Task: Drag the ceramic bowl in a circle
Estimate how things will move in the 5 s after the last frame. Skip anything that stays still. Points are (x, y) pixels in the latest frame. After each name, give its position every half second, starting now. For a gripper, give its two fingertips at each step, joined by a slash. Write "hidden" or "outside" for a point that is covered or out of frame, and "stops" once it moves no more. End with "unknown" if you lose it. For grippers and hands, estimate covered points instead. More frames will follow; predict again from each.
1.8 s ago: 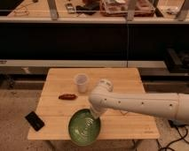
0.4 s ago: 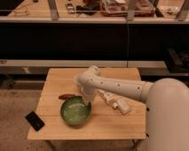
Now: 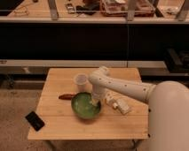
green ceramic bowl: (86, 106) (96, 110) (100, 119) (88, 124) (78, 126) (71, 117) (74, 109) (81, 106) (92, 106) (95, 110) (93, 122)
robot's right gripper: (100, 104)/(95, 106) (108, 109)/(104, 111) (115, 115)/(111, 116) (107, 117)/(102, 119) (92, 116)/(88, 118) (86, 107)/(81, 109) (88, 102)/(83, 103) (96, 102)/(91, 102) (106, 105)/(102, 106) (111, 108)/(106, 108) (110, 118)/(106, 119)

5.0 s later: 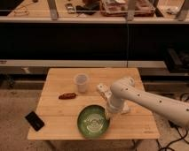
green ceramic bowl: (93, 122) (84, 125) (74, 126) (67, 117) (69, 112) (78, 109) (87, 109) (88, 115) (85, 124) (78, 128) (68, 125)
robot's right gripper: (110, 118)/(106, 119) (104, 121)/(99, 123) (90, 117)/(85, 119) (82, 109)/(77, 110) (84, 103)/(80, 104) (92, 105)/(88, 106) (105, 105)/(100, 105) (107, 111)/(102, 112) (103, 119)/(98, 120) (96, 121)/(91, 123) (85, 116)/(80, 117)

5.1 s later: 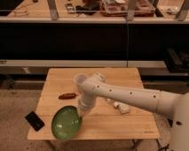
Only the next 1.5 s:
green ceramic bowl: (67, 123) (65, 116) (71, 110) (79, 111)
robot's right gripper: (83, 115)/(78, 116) (81, 109)/(76, 110) (87, 105)/(82, 106) (96, 106)/(92, 107)

